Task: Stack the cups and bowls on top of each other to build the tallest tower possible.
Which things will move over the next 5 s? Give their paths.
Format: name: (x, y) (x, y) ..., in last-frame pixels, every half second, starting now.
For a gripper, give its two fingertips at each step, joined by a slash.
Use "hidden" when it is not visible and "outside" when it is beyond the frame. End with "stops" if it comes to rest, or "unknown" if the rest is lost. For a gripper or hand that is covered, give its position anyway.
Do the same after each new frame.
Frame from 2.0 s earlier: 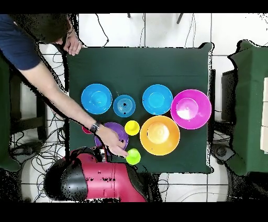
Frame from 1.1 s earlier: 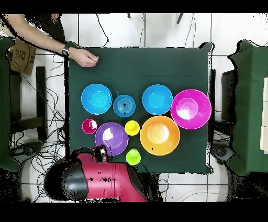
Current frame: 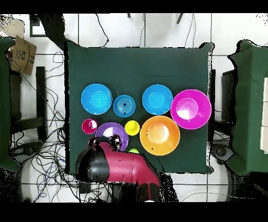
gripper: (105, 135)/(114, 134) (105, 139)/(114, 138) (107, 139)/(115, 138) (103, 137)/(112, 136) (99, 138)/(108, 137) (101, 137)/(109, 136) (102, 137)/(110, 136) (99, 138)/(108, 138) (97, 140)/(106, 140) (101, 138)/(109, 138) (102, 139)/(110, 139)

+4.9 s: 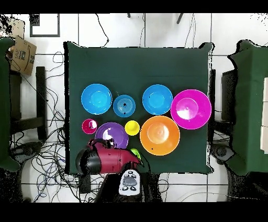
gripper: (102, 139)/(110, 139) (99, 141)/(107, 141) (95, 142)/(103, 142) (100, 136)/(108, 137) (104, 132)/(112, 132) (105, 134)/(113, 135) (105, 139)/(113, 140) (104, 141)/(112, 141) (99, 141)/(107, 141) (95, 142)/(103, 143) (96, 147)/(103, 148)

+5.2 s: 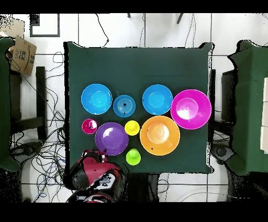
purple bowl: (112, 139) (112, 139) (112, 139) (112, 139) (113, 141) (117, 146) (117, 145) (117, 145) (115, 147) (112, 149) (112, 149)
lime green cup: (133, 157) (133, 157) (133, 157) (133, 157) (135, 158) (142, 164) (148, 166) (150, 160) (152, 156) stops
gripper: (97, 148)/(104, 149) (98, 148)/(105, 149) (98, 148)/(106, 149) (98, 148)/(106, 149) (101, 147)/(105, 148) (102, 146)/(104, 146) (103, 146)/(104, 146) (102, 143)/(102, 143) (97, 144)/(97, 144) (95, 146)/(95, 146) (94, 145)/(94, 145)

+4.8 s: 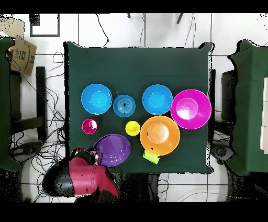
purple bowl: (112, 150) (112, 145) (113, 137) (113, 130) (115, 125) (115, 122) (113, 122) (103, 125) (103, 124) (103, 122) (102, 121)
dark pink cup: (89, 126) (89, 126) (89, 126) (89, 126) (92, 147) (94, 163) hidden (99, 164) stops
gripper: (95, 147)/(95, 147) (94, 143)/(94, 143) (94, 132)/(94, 132) (94, 126)/(94, 126) (96, 121)/(96, 121) (98, 118)/(98, 118) (95, 119)/(95, 119) (85, 120)/(85, 120) (86, 120)/(86, 120) (87, 117)/(87, 117) (86, 116)/(86, 116)

